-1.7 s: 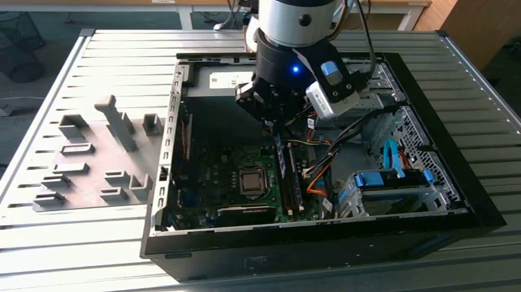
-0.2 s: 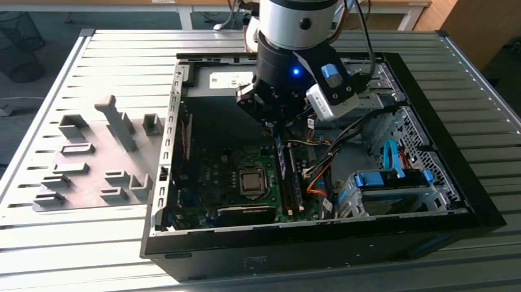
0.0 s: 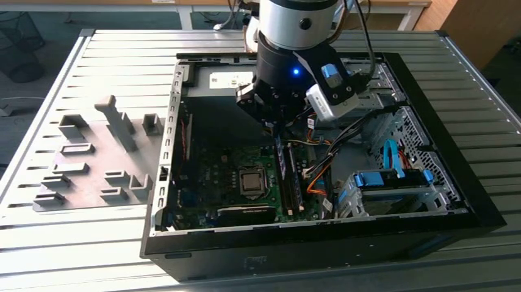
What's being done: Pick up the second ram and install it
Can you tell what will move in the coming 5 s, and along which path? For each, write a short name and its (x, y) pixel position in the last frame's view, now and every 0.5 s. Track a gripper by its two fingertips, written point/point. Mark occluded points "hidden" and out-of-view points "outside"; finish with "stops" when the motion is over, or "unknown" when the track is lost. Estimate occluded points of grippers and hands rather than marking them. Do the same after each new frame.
RAM stick: (280, 150) (281, 152) (282, 154) (284, 157) (284, 159) (284, 161) (284, 162) (285, 163) stops
gripper: (278, 139)/(275, 140) (278, 140)/(276, 140) (280, 143)/(277, 143) (282, 146)/(280, 146) (283, 149)/(280, 149) (282, 152)/(280, 152) (282, 154)/(280, 154) (282, 154)/(280, 154) (285, 155)/(282, 155) stops

